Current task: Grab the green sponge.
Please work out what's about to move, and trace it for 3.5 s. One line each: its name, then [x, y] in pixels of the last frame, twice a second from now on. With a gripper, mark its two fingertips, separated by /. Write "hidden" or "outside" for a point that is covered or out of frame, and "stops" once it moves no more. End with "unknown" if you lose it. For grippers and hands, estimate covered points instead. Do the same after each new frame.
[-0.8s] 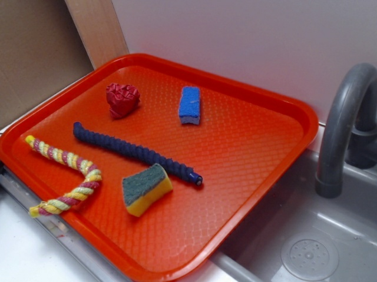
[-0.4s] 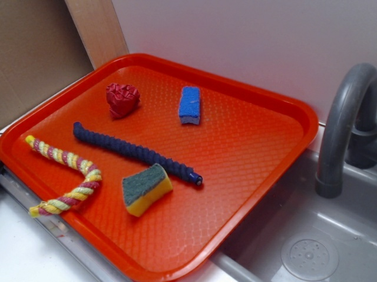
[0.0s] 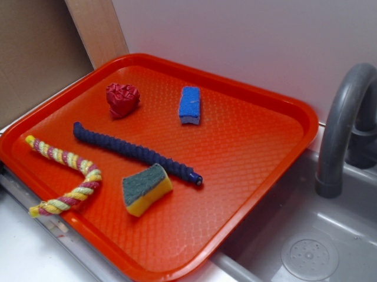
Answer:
green and yellow sponge: [147, 189] [147, 189] [147, 189] [146, 190] [146, 192] [136, 180] [89, 110] [42, 40]
black robot gripper: outside [30, 89]/[10, 52] [89, 164]/[57, 122] [125, 201]/[91, 157] [148, 213]/[116, 169] [157, 207]/[126, 165] [112, 129]/[81, 95] [67, 52]/[36, 25]

